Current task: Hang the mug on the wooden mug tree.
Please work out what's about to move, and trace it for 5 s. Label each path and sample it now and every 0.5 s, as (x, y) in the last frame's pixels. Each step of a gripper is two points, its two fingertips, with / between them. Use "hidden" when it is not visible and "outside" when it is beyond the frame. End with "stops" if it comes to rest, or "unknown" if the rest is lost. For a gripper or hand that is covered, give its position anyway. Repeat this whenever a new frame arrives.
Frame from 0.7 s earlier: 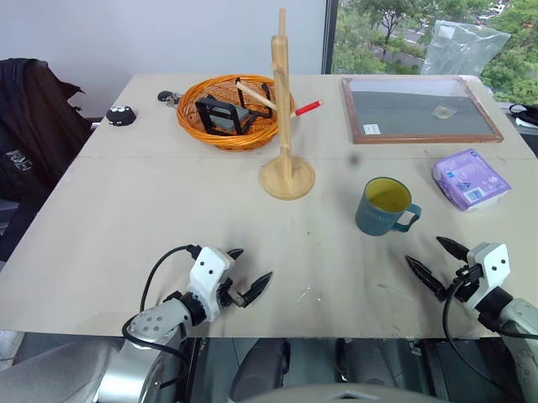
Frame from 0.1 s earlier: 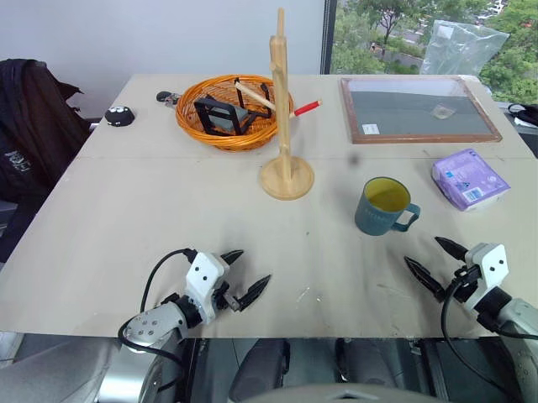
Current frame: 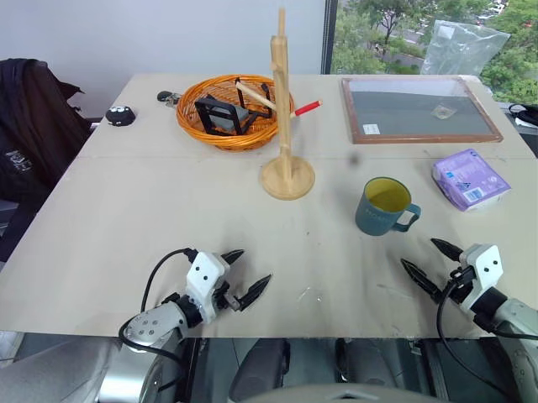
teal mug with yellow interior: (384, 207) (384, 207) (381, 206) (384, 210) (372, 195) (344, 165) (316, 135) (309, 130) (312, 129) (308, 122) (292, 124)
left gripper: (245, 249)/(272, 274) (272, 231)/(293, 267) (295, 221)/(314, 262) (303, 216)/(323, 257) (285, 203)/(310, 238) (254, 185)/(286, 210) (224, 167)/(263, 183) (217, 168)/(258, 181) (218, 170)/(260, 184) (217, 173)/(259, 187) (216, 177)/(258, 192)
right gripper: (400, 259)/(430, 238) (403, 232)/(437, 222) (396, 219)/(432, 213) (400, 216)/(420, 212) (386, 191)/(393, 187) (352, 150)/(357, 144) (318, 108)/(321, 102) (309, 99)/(312, 93) (313, 99)/(315, 93) (311, 93)/(314, 86) (295, 95)/(296, 85)

